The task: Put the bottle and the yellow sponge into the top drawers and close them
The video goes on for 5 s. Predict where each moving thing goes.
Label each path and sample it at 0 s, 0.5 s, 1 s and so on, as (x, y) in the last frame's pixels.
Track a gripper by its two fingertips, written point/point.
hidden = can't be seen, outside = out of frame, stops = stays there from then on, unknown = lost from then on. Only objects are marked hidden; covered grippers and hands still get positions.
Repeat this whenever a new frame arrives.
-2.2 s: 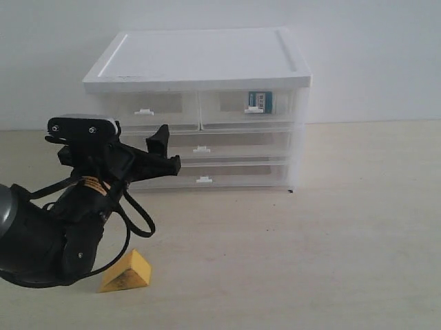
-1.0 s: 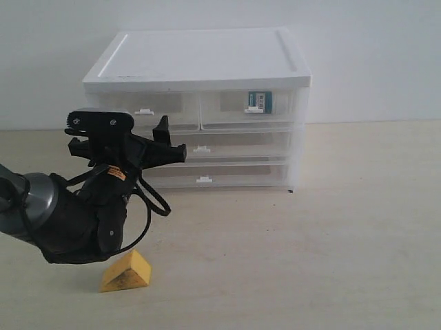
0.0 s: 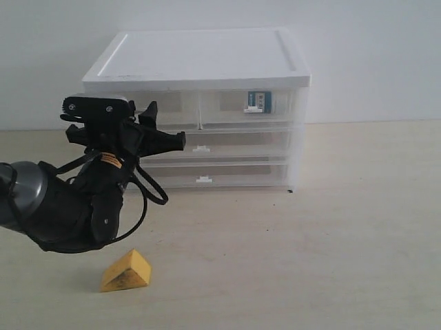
small clear plastic drawer: (150, 107) (147, 111) (137, 124) (129, 135) (129, 137) stops
robot's left gripper: (132, 103)/(151, 104) (131, 108)/(151, 109) (120, 131)/(142, 133) (116, 148)/(139, 150) (111, 180)/(165, 189) (149, 217)/(187, 257) (124, 282)/(133, 301) (81, 238)/(86, 290) (112, 249)/(113, 295) (118, 240)/(119, 289) (123, 252)/(123, 298)

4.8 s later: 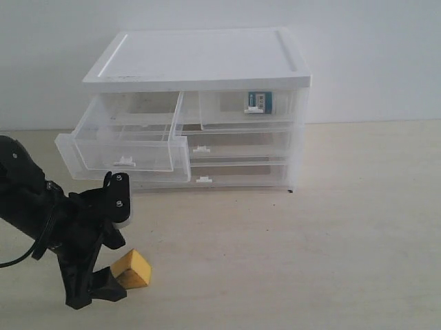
yellow wedge sponge: (128, 273) (128, 273) (130, 275) (126, 249) (96, 160) (106, 105) (123, 105) (139, 117) (143, 127) stops
robot's left gripper: (121, 249)/(121, 296) (130, 252)/(130, 291) (133, 263)/(133, 286) (133, 256)/(130, 282) (99, 155)/(86, 187) (105, 82)/(96, 108) (135, 106)/(128, 126) (142, 106)/(138, 126) (141, 89)/(138, 117) (117, 79)/(114, 108) (113, 119)/(108, 147)

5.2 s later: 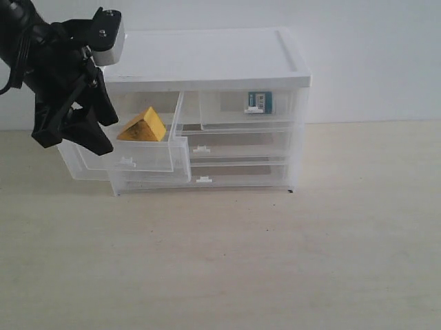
yellow wedge sponge: (143, 127) (144, 126) (145, 124) (151, 113) (154, 107) (155, 105) (155, 105) (156, 98) stops
small clear plastic drawer: (127, 140) (129, 139) (131, 137) (140, 125) (144, 118) (145, 116) (145, 116) (149, 107) stops
robot's left gripper: (113, 121)/(107, 149) (110, 136)/(102, 163) (112, 149)/(111, 153) (126, 123)/(125, 126) (131, 101)/(132, 120) (122, 70)/(126, 105) (116, 119)/(116, 121) (137, 105)/(138, 107) (128, 105)/(129, 107) (21, 86)/(24, 87) outside

